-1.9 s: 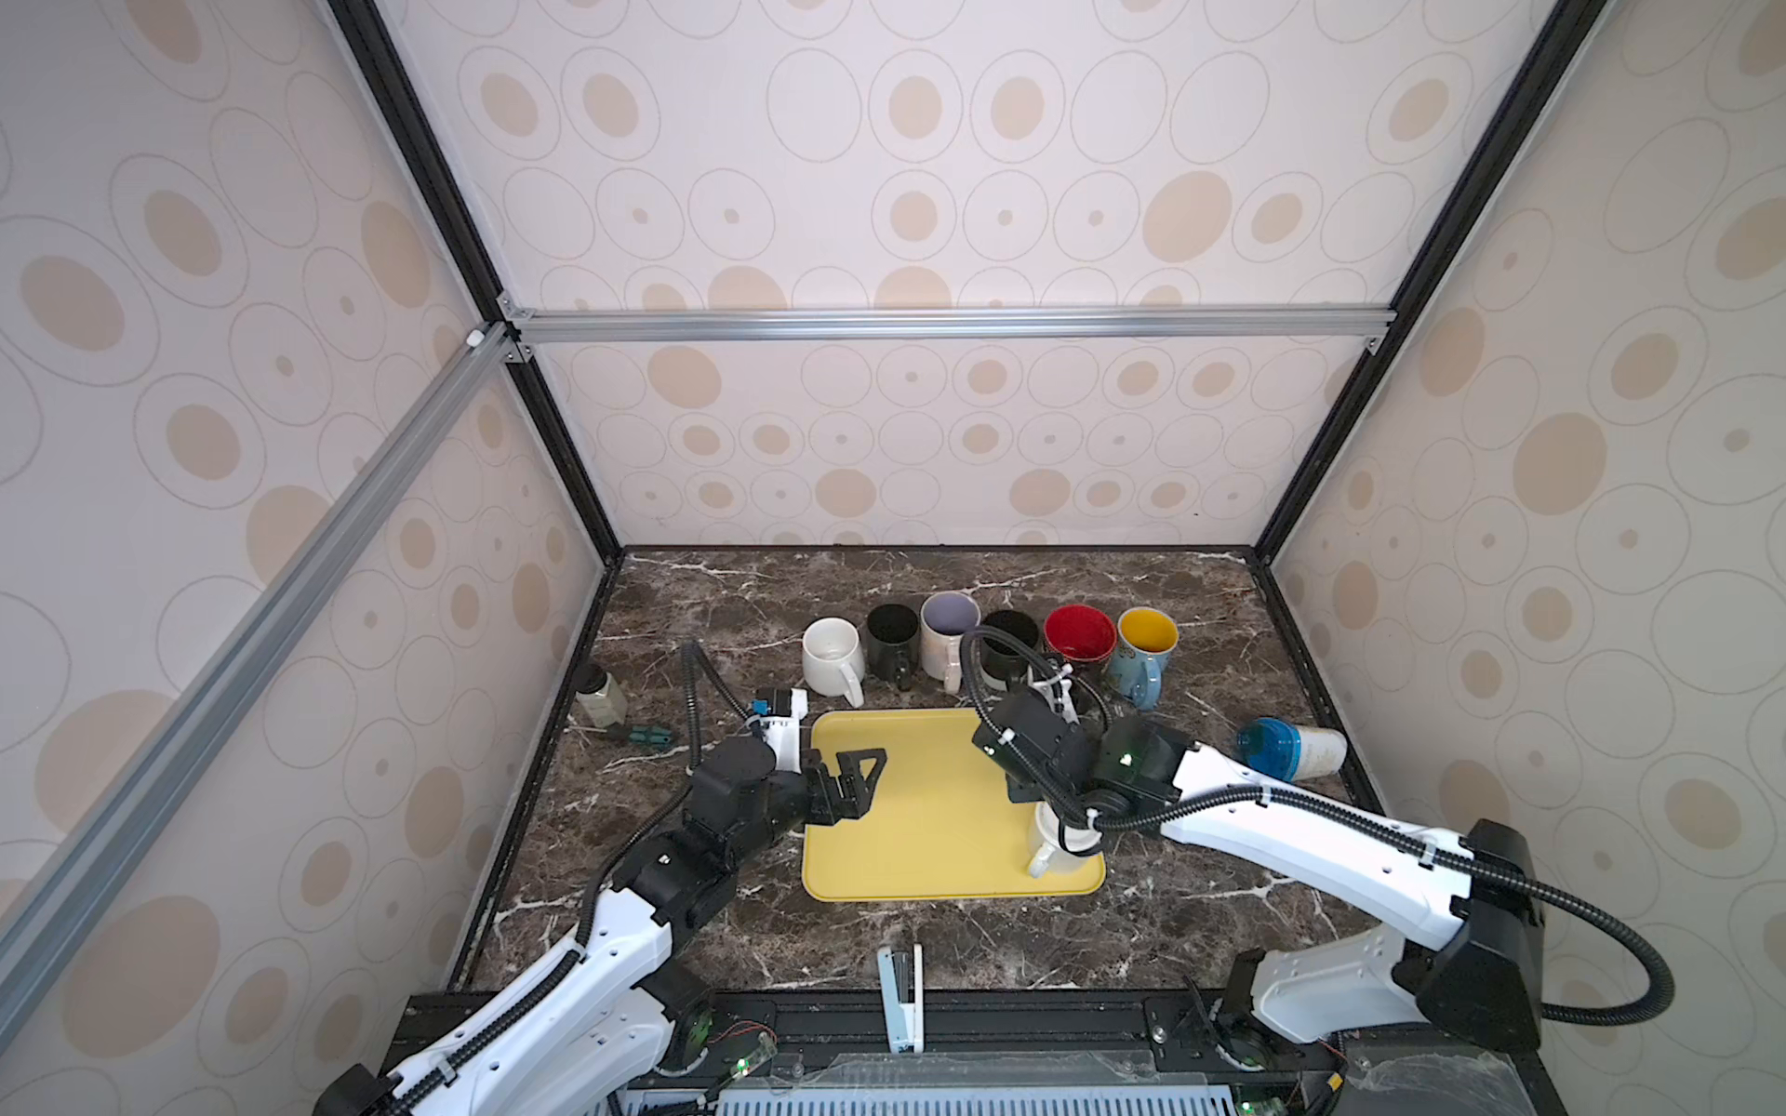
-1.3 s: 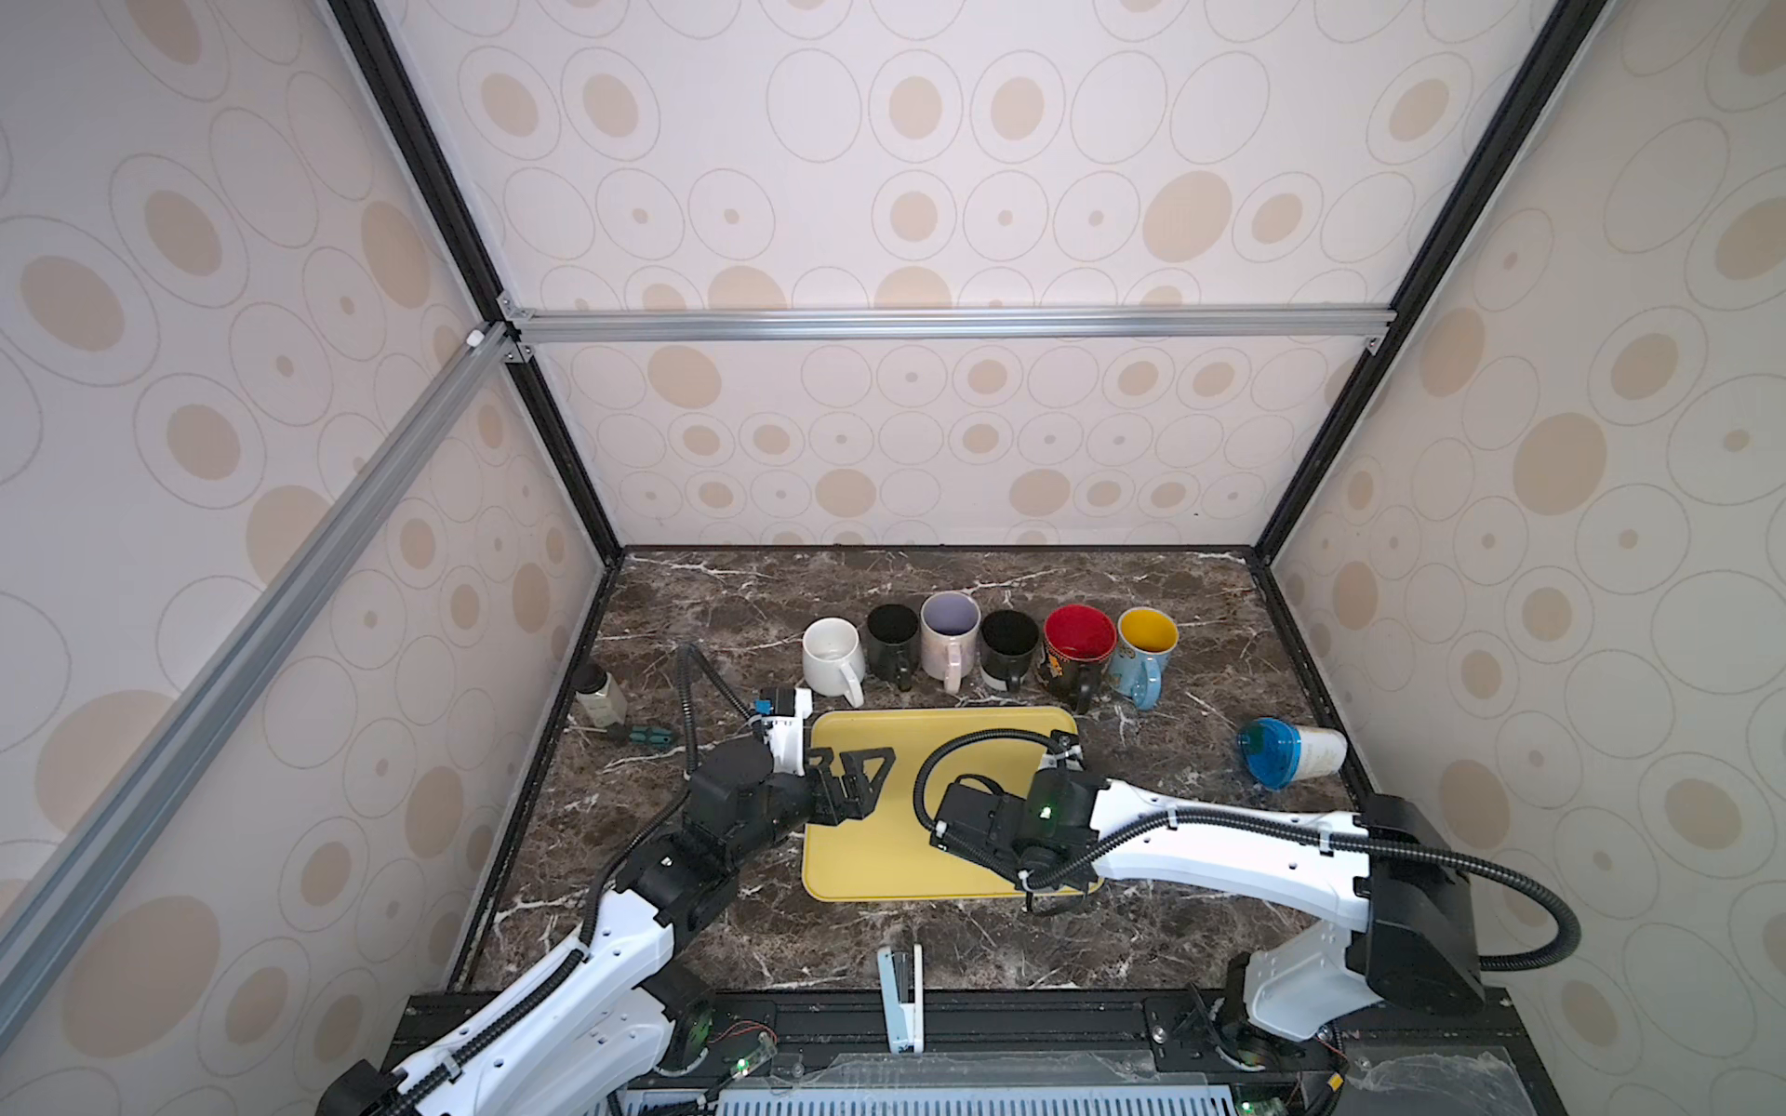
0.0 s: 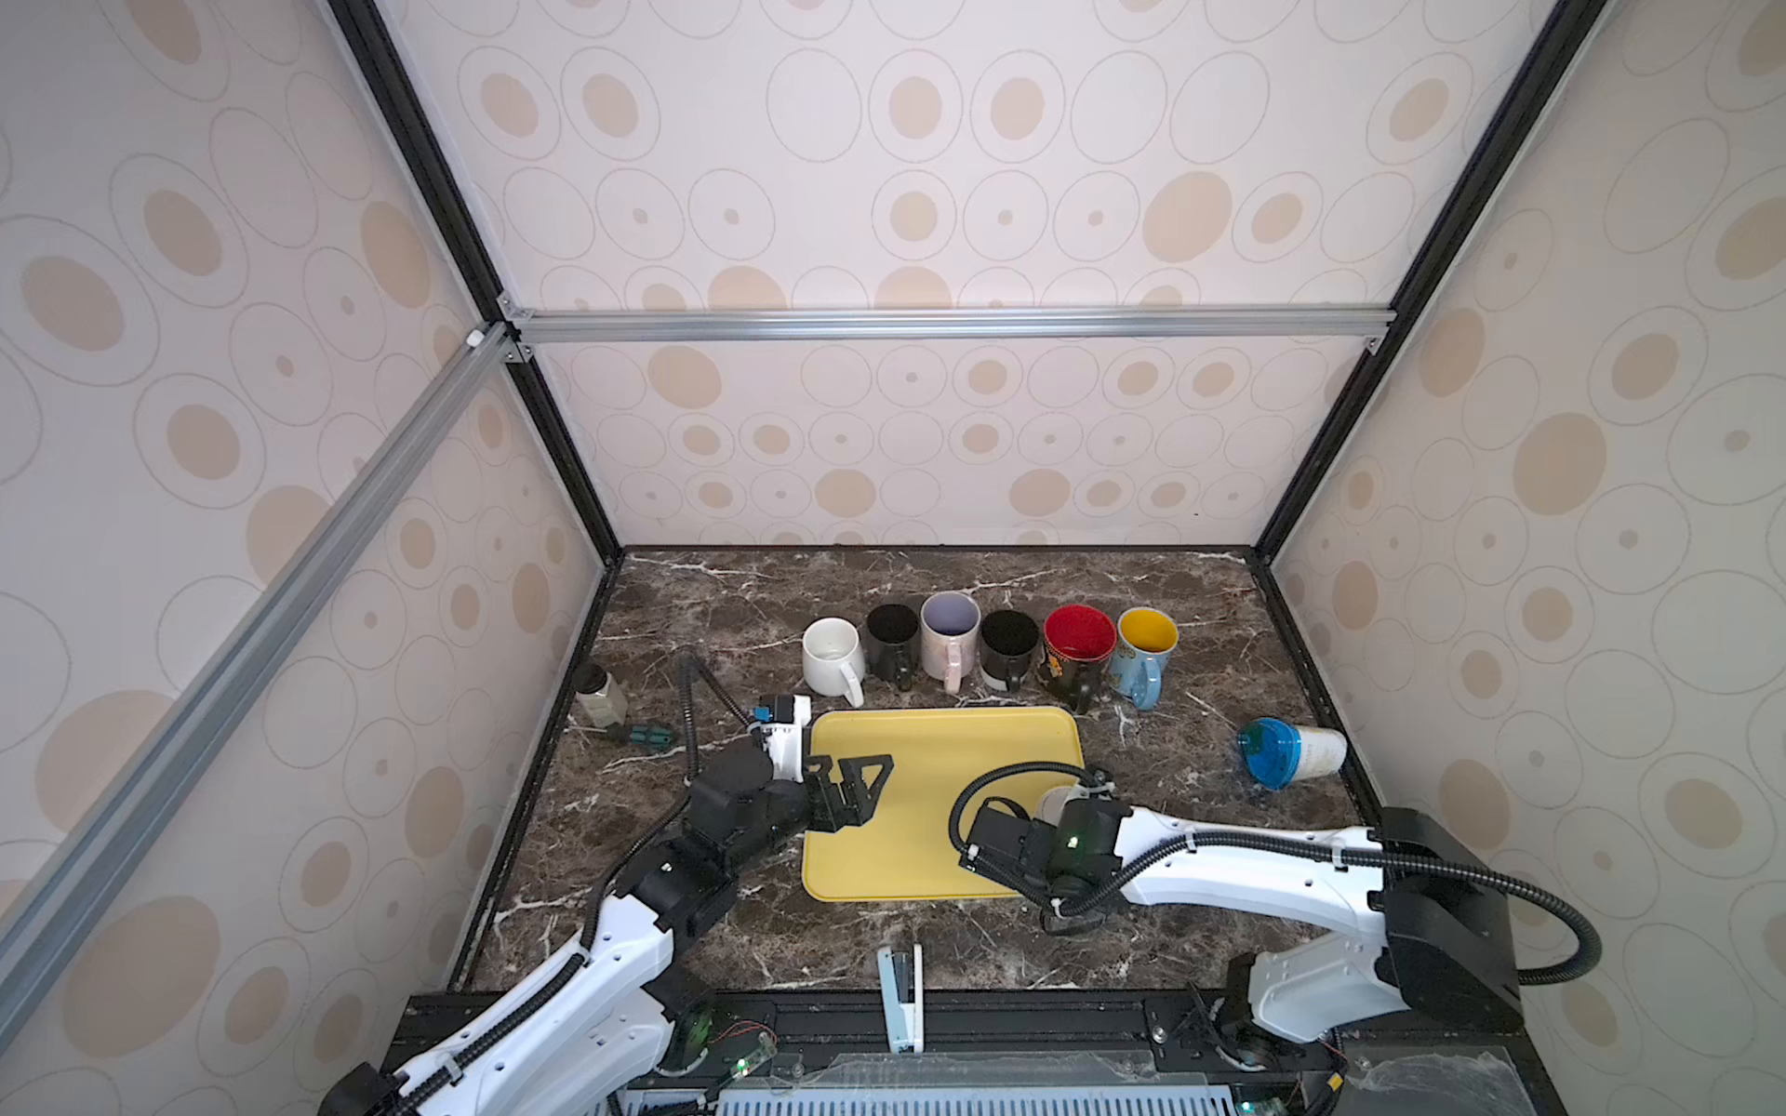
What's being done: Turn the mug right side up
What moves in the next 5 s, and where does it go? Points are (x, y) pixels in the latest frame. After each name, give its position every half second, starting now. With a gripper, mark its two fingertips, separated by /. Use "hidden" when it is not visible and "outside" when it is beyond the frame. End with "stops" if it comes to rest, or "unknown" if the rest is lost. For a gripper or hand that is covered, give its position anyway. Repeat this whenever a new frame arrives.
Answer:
white mug with red interior: (1066, 823) (1063, 815) (1053, 802) (1033, 768) (1007, 700) (946, 656) (915, 642) (890, 657) (871, 667) (863, 667) (856, 663)
left gripper: (893, 756)/(874, 804) (893, 762)/(874, 806) (893, 760)/(874, 806) (890, 755)/(877, 798) (874, 738)/(892, 756) (876, 723)/(890, 737) (879, 720)/(887, 731) (877, 715)/(884, 724) stops
right gripper: (1041, 859)/(1052, 865) (1041, 851)/(1052, 857) (1032, 839)/(1043, 843) (1019, 805)/(1029, 806) (1005, 742)/(1012, 737) (954, 700)/(960, 692) (938, 692)/(943, 684) (911, 705)/(915, 697) (891, 714)/(894, 706) stops

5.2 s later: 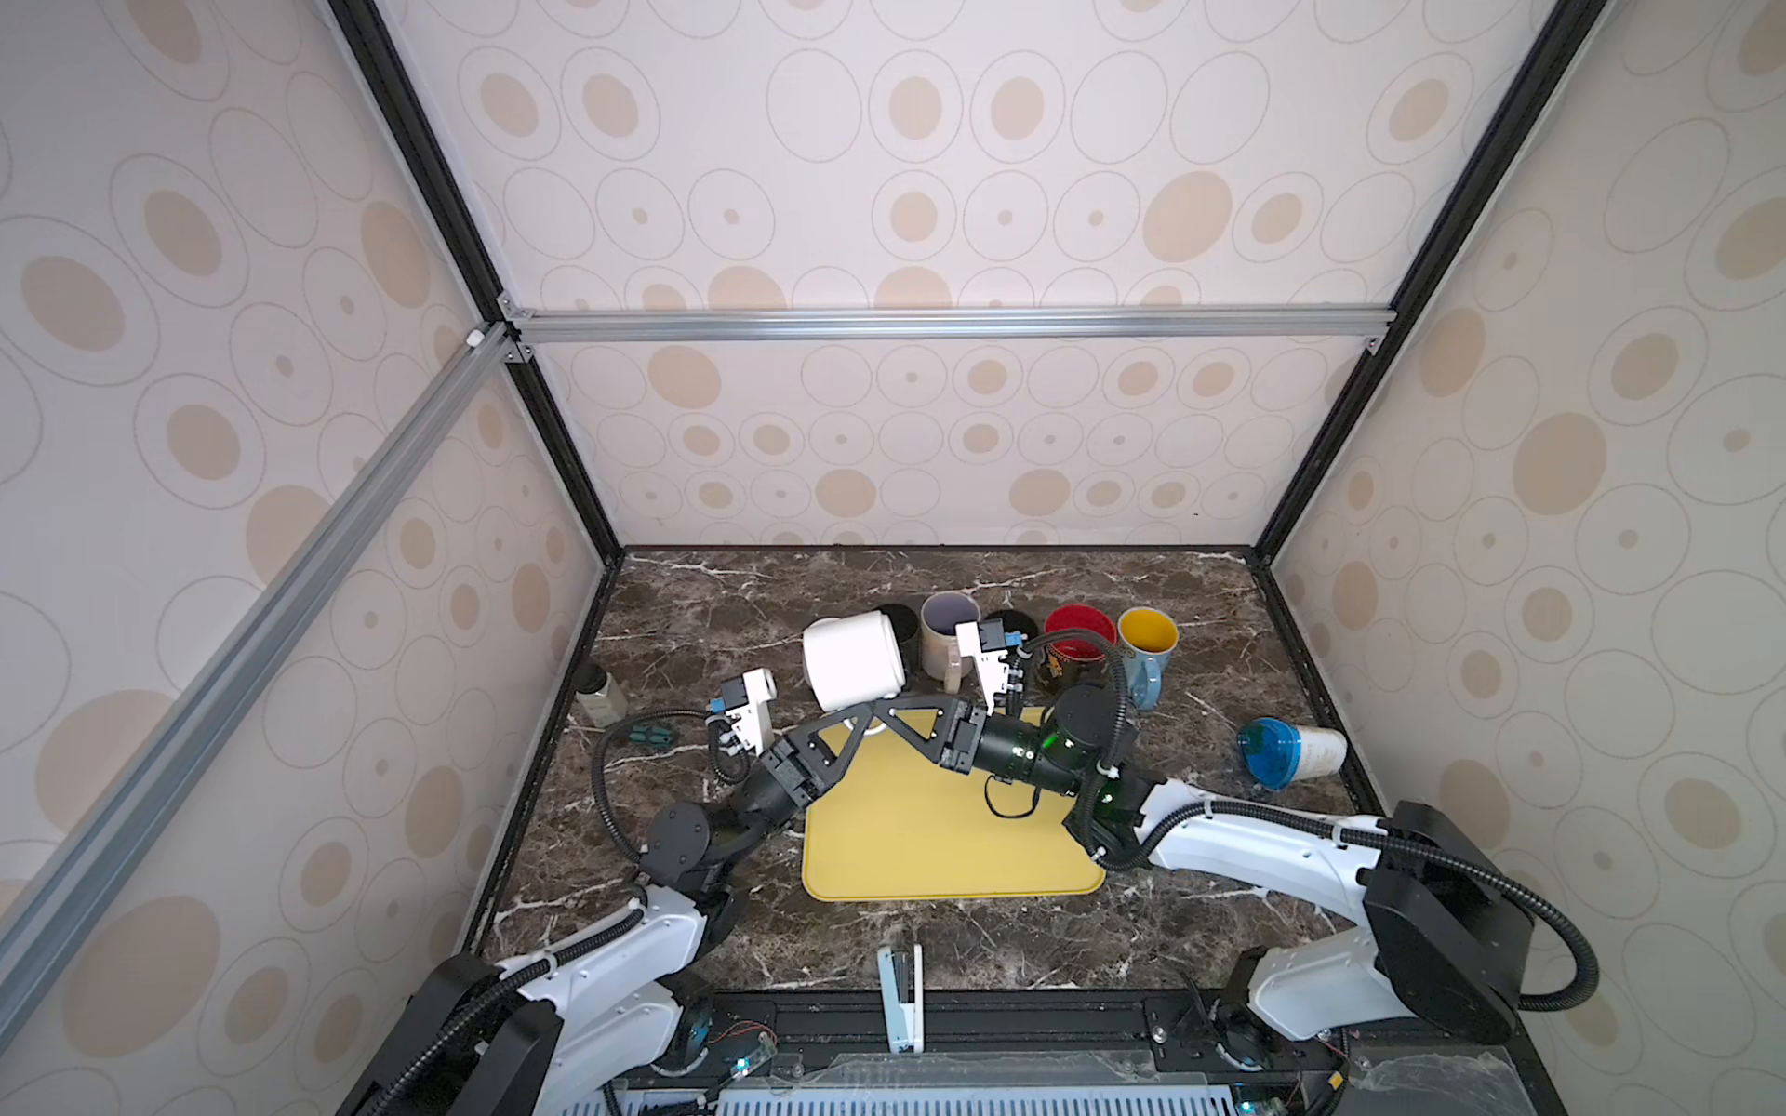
white mug with red interior: (854, 661) (828, 639) (804, 603) (773, 626) (776, 632) (778, 638) (779, 644) (777, 650) (773, 662) stops
left gripper: (868, 706)/(874, 711) (839, 680)/(846, 688) (815, 637)/(824, 642) (774, 654)/(782, 657) (777, 658)/(786, 661) (781, 663)/(789, 666) (781, 670)/(790, 672) (780, 675)/(789, 678) (776, 687)/(784, 690) (774, 692)/(786, 695) (764, 689)/(799, 689)
right gripper: (876, 711)/(879, 703) (871, 733)/(880, 719) (919, 728)/(934, 716) (981, 728)/(998, 712) (986, 730)/(1005, 713) stops

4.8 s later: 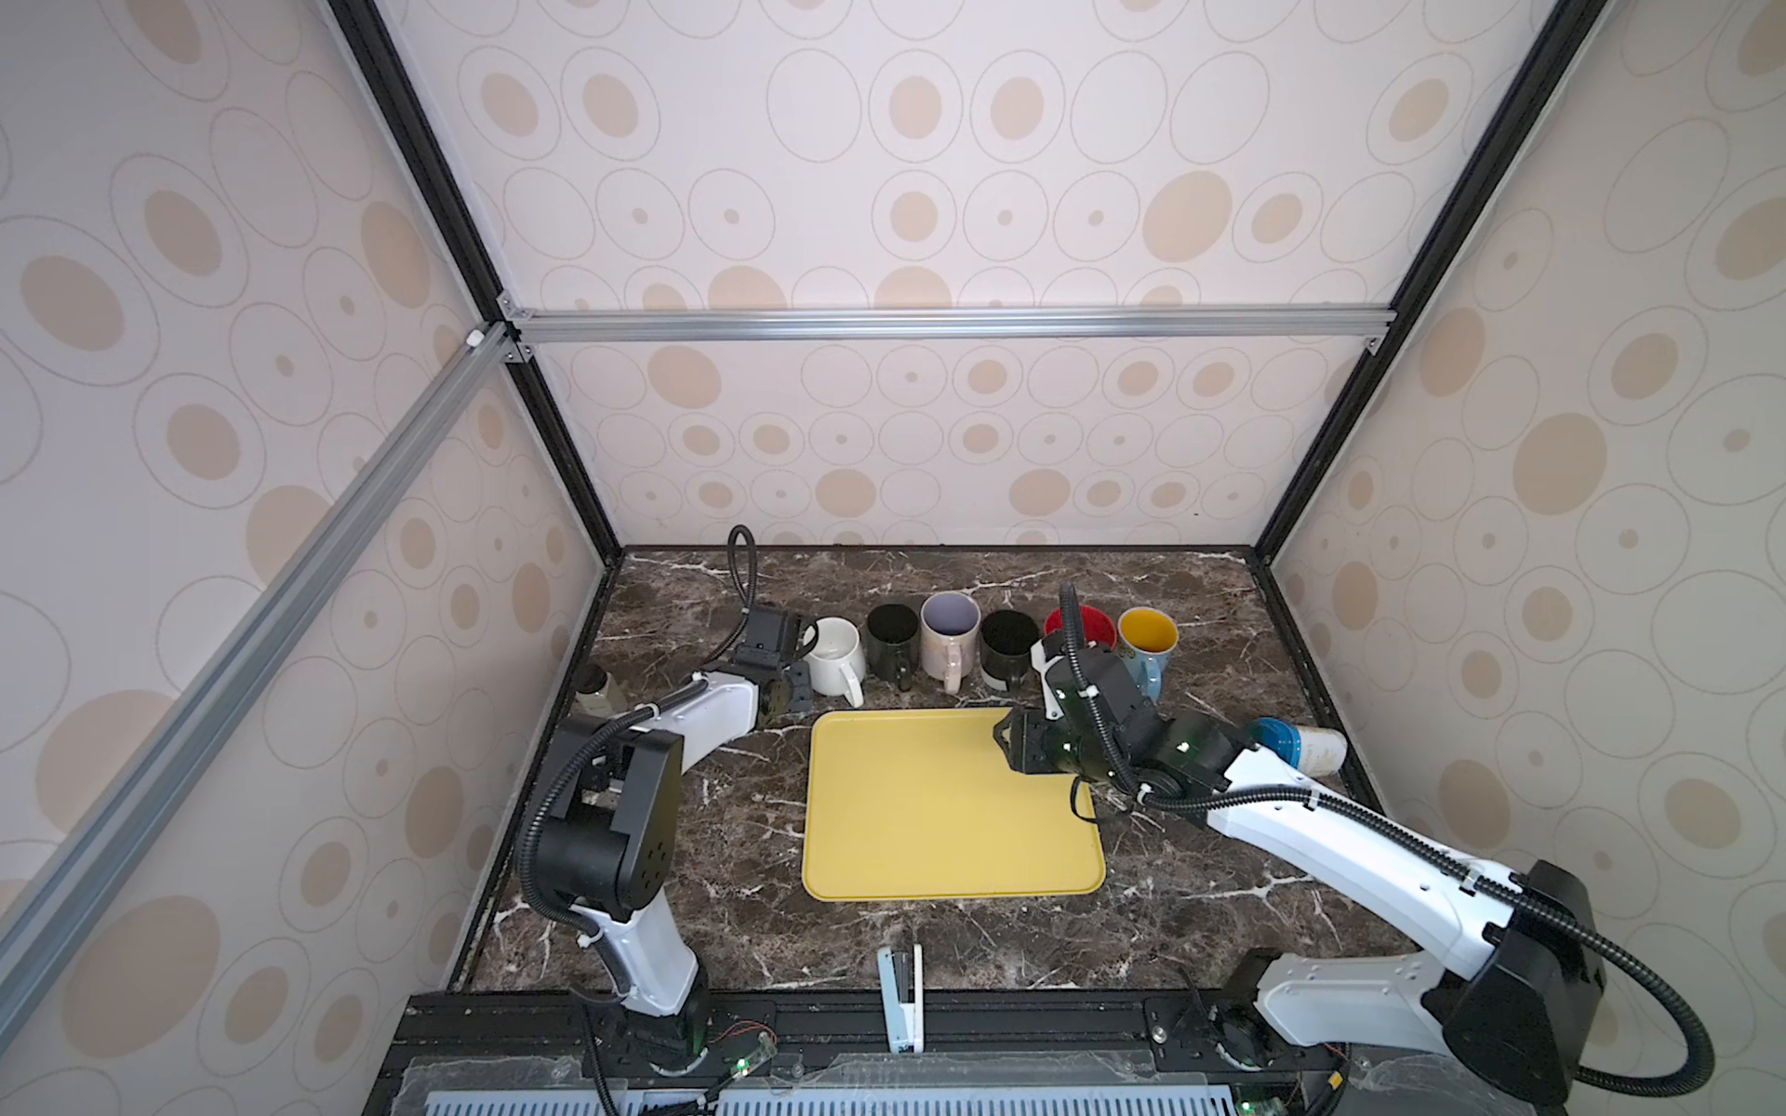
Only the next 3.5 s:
left gripper: (767, 692)/(792, 695) (759, 684)/(809, 681) (816, 709)/(868, 706) (807, 722)/(855, 720) (738, 719)/(788, 720) (680, 714)/(733, 716) (692, 695)/(745, 695) (692, 695)/(745, 695)
right gripper: (994, 731)/(1013, 714) (1005, 728)/(1027, 709) (1025, 714)/(1063, 706) (1020, 735)/(1065, 727) (1027, 728)/(1073, 722) (1045, 720)/(1093, 715) (1122, 705)/(1169, 701) (1122, 703)/(1169, 703)

